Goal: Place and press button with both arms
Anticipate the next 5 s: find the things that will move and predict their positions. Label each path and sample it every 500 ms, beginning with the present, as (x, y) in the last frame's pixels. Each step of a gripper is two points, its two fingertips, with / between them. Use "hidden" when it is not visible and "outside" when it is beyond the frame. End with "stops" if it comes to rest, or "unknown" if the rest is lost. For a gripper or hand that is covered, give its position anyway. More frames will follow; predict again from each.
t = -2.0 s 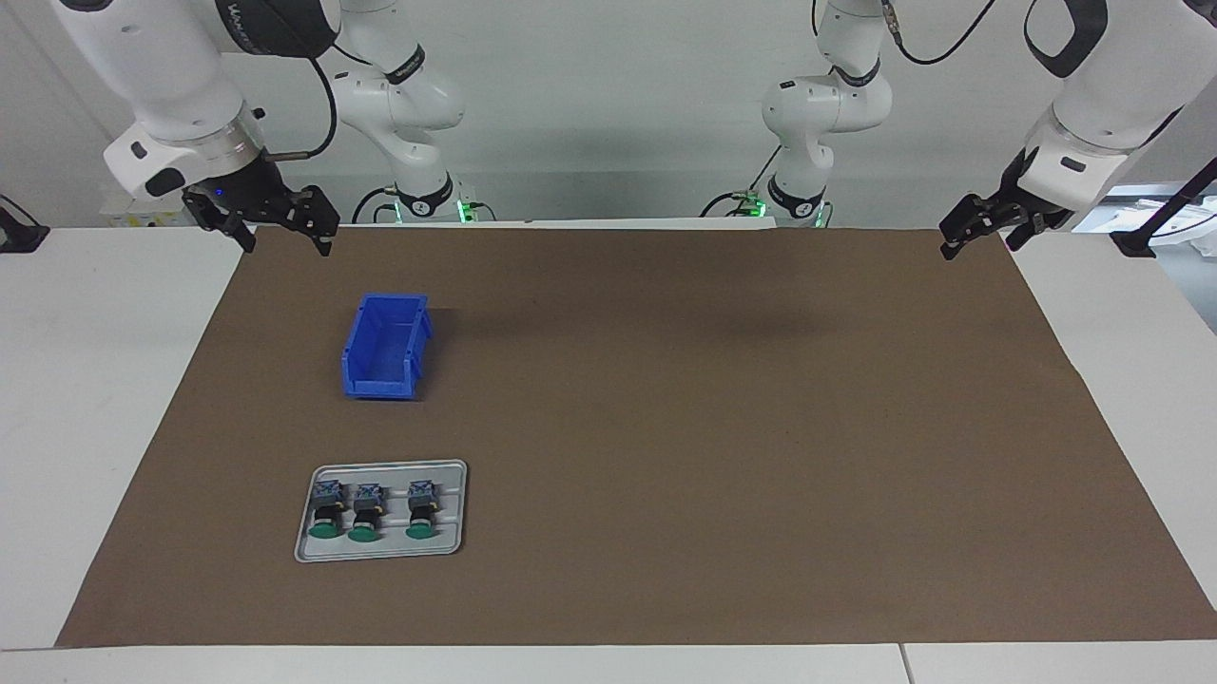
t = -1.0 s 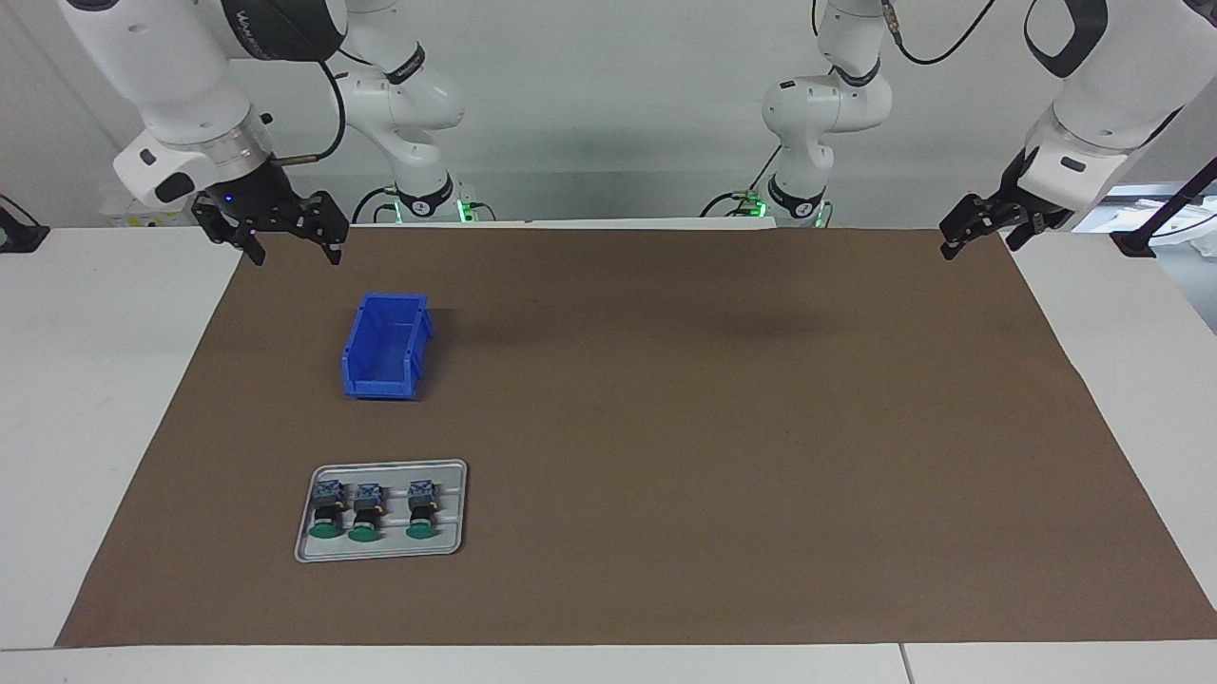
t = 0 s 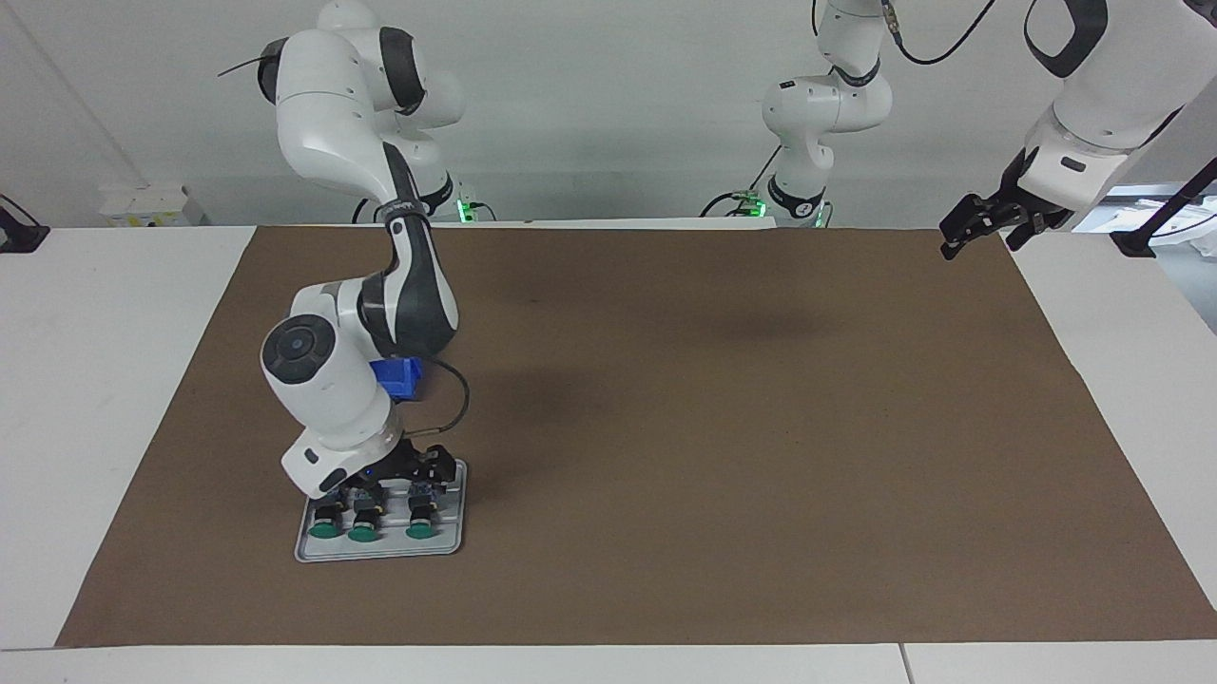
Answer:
green push button: (422, 509) (422, 509) (422, 509) (434, 461) (481, 413) (607, 371) (654, 383) stops
robot's left gripper: (951, 253)/(1011, 244) (951, 253)/(1011, 244) (952, 253)/(1012, 244) (952, 253)/(1012, 244) (952, 253)/(1012, 244) (951, 253)/(1011, 244) (948, 253)/(1009, 244) (940, 251)/(1002, 244) (936, 250)/(998, 243) (937, 251)/(997, 242) (915, 267)/(962, 243)
robot's right gripper: (380, 492)/(440, 487) (390, 514)/(441, 509) (402, 516)/(437, 513) (398, 492)/(424, 490) (492, 401)/(518, 406) (595, 364)/(611, 381) (649, 378)/(655, 397) (649, 381)/(655, 400) (638, 372)/(653, 415) (506, 358)/(526, 407) (369, 298)/(413, 334)

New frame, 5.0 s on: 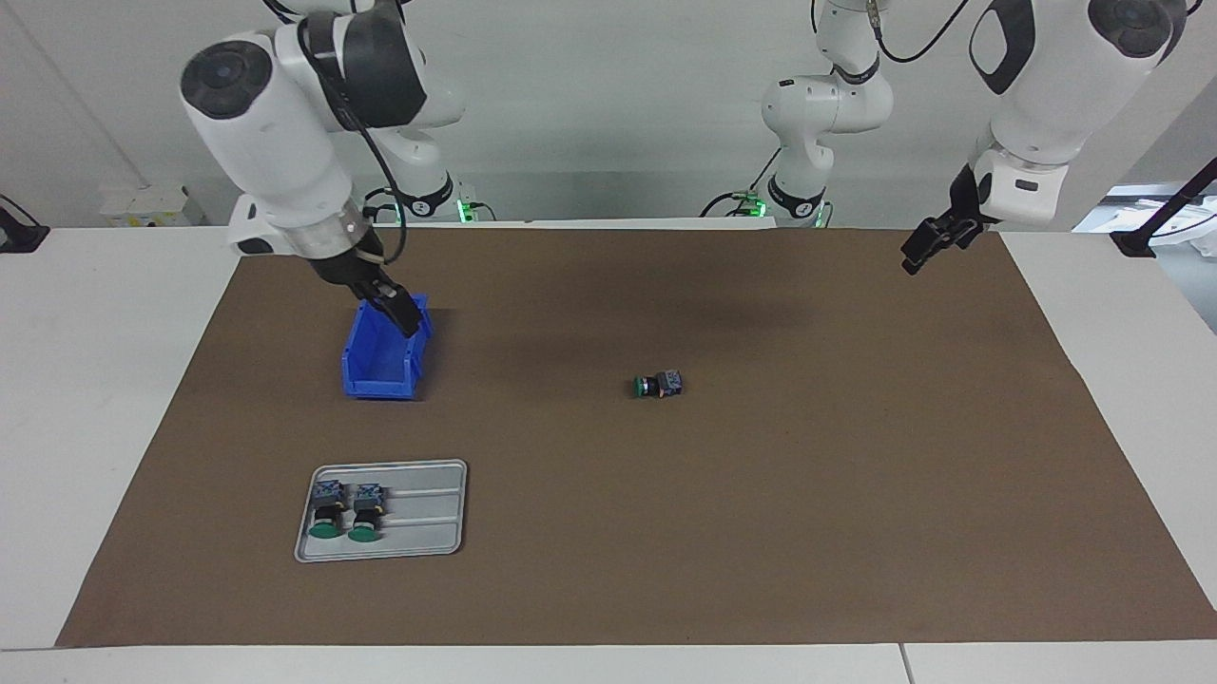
green push button: (658, 386) (658, 386) (658, 386) (658, 386) (658, 386) (658, 386) (658, 386) (658, 386) (658, 386) (661, 386) (682, 378)
robot's left gripper: (913, 268)/(960, 244) (847, 289)/(882, 255) (757, 330)/(778, 289) (711, 371)/(714, 326) (661, 392)/(662, 348) (653, 403)/(651, 358) (650, 406)/(645, 363) (650, 404)/(646, 368) (648, 395)/(646, 380) (650, 398)/(648, 382) (678, 391)/(676, 375)
robot's right gripper: (366, 296)/(410, 332) (275, 235)/(336, 255) (256, 241)/(321, 251) (250, 244)/(318, 250) stops

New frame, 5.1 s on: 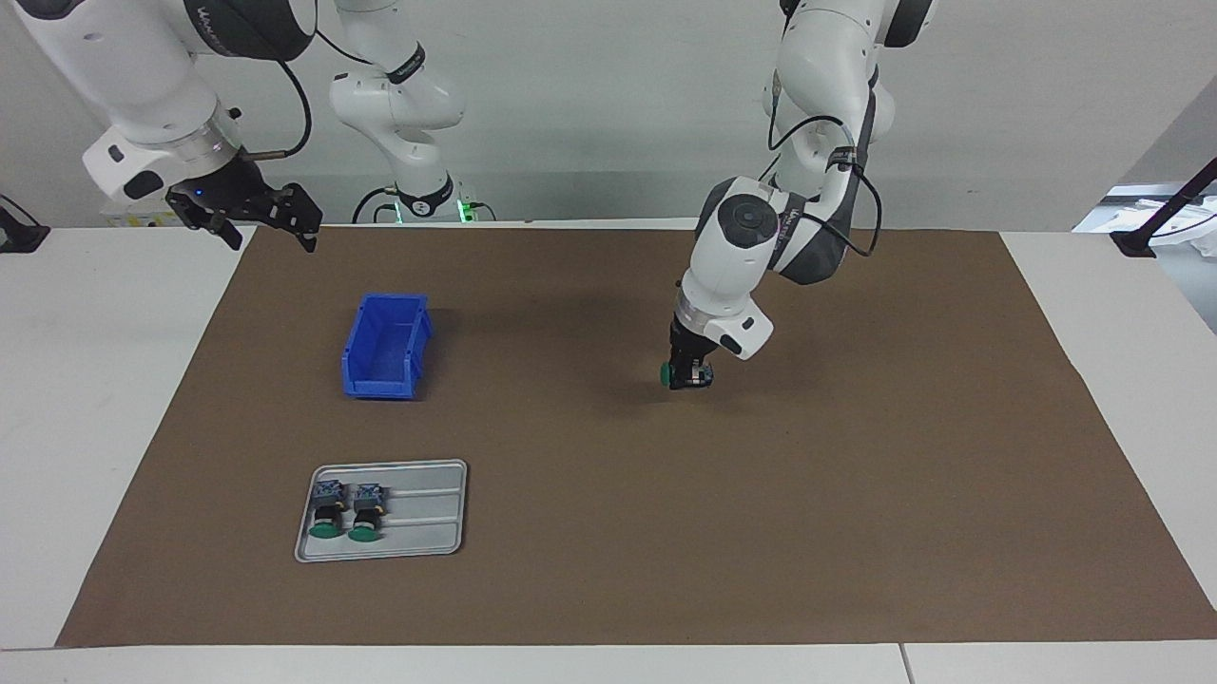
green push button: (687, 376) (682, 371) (682, 366) (684, 362) (688, 361) (685, 359) (675, 358) (666, 359) (672, 363) stops
robot's left gripper: (677, 387)/(674, 371) (673, 384)/(673, 368) (670, 375)/(670, 359) (674, 371)/(673, 356) (679, 369)/(676, 356) (679, 369)/(675, 355) (667, 369)/(662, 355) (655, 368)/(649, 354) (668, 371)/(661, 358) stops

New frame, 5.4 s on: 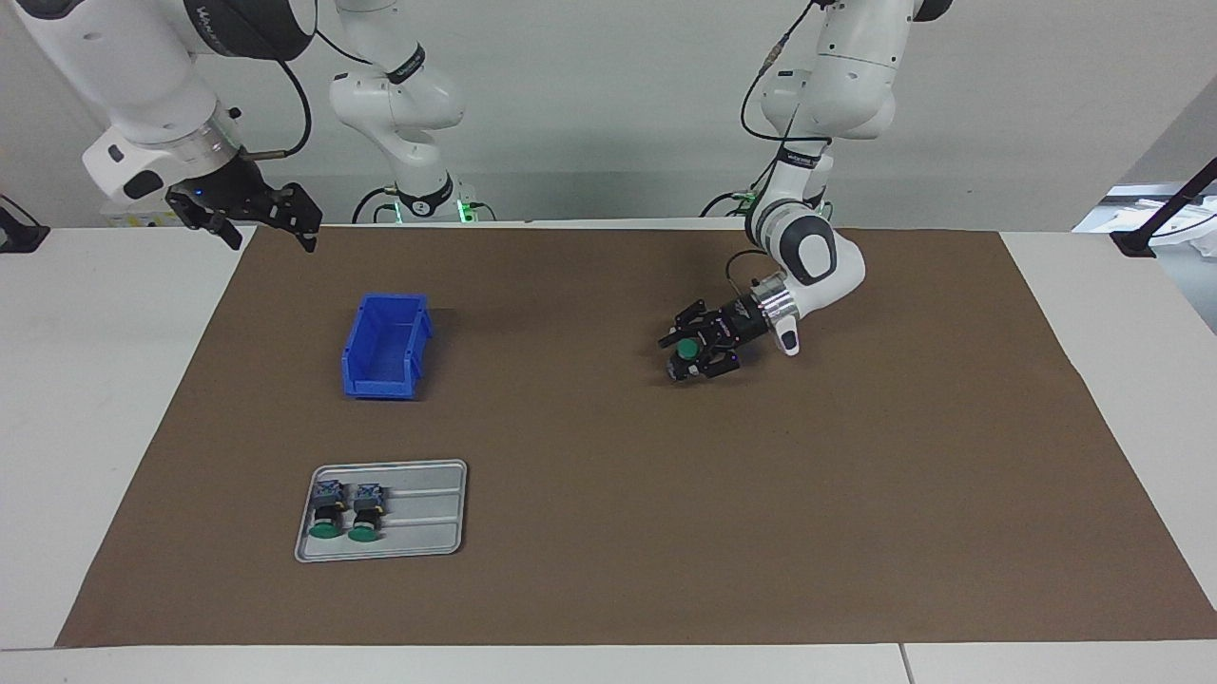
robot's left gripper: (677, 376)/(663, 348) (693, 380)/(670, 343) (699, 373)/(673, 336) (708, 369)/(684, 333) (724, 367)/(706, 331) (752, 361)/(750, 327) (750, 355)/(769, 328) (726, 344)/(762, 324) (683, 335)/(730, 326) (688, 336)/(696, 335) (679, 344)/(686, 342)

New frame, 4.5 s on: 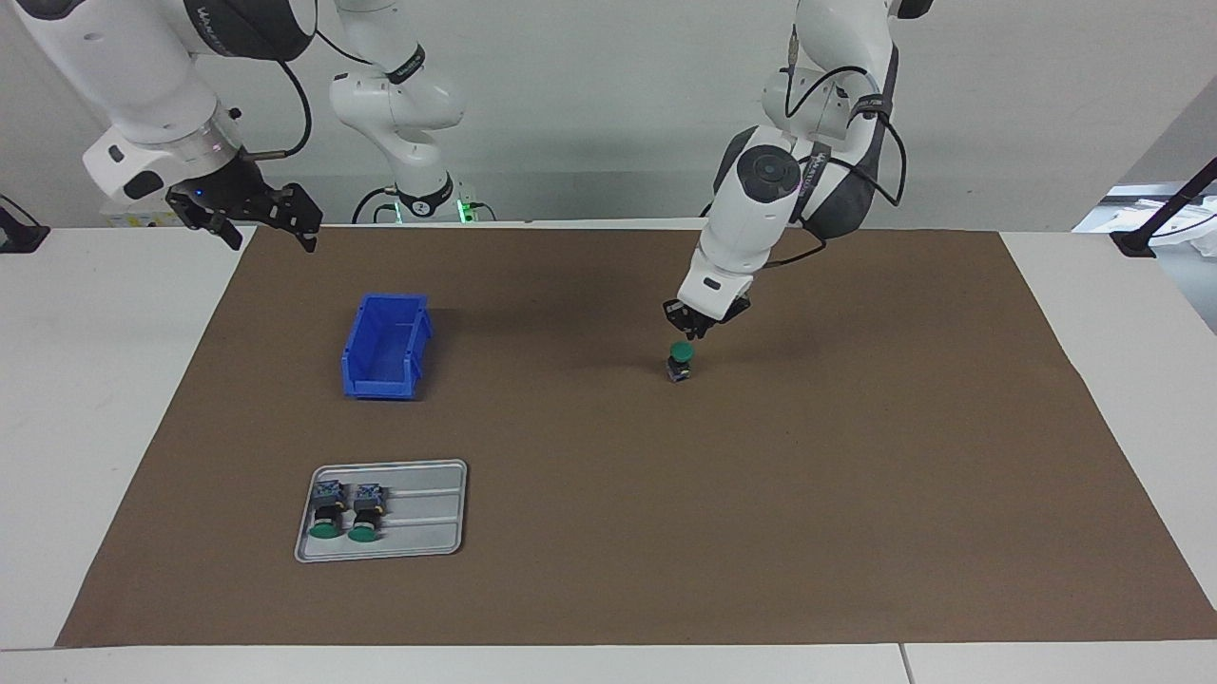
robot's left gripper: (689, 336)/(698, 335) (680, 343)/(686, 342) (683, 346)/(684, 346) (684, 351)/(684, 351) (684, 353)/(684, 353) (683, 353)/(684, 353) (704, 350)/(715, 347) (767, 349)/(817, 338) (857, 323)/(911, 314) (911, 286)/(967, 277) (940, 278)/(998, 267)
robot's right gripper: (241, 244)/(310, 247) (241, 244)/(310, 246) (241, 244)/(310, 246) (241, 244)/(310, 246) (241, 244)/(310, 247) (241, 244)/(310, 247) (241, 244)/(310, 246) (286, 242)/(356, 239) (459, 274)/(525, 264) (665, 332)/(720, 326) (669, 374)/(718, 366)

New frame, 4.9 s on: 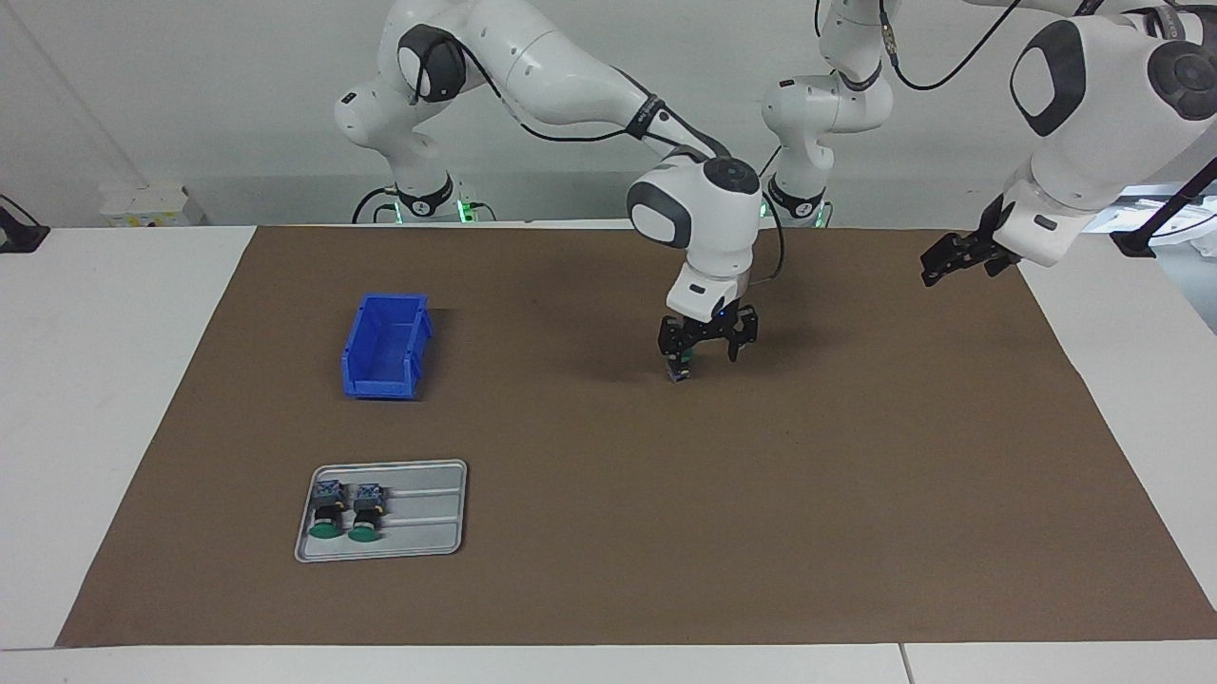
green push button: (681, 363) (681, 363) (683, 361) (551, 352) (424, 342) (379, 327) (384, 337) (386, 346) stops
robot's right gripper: (676, 367)/(727, 360) (660, 366)/(707, 357) (668, 361)/(690, 357) (579, 378)/(601, 376) (404, 334)/(426, 333) (371, 324)/(391, 325) (376, 333)/(396, 333) (376, 341)/(394, 340) (376, 343)/(397, 343) (367, 342)/(398, 342) (321, 308)/(378, 307)

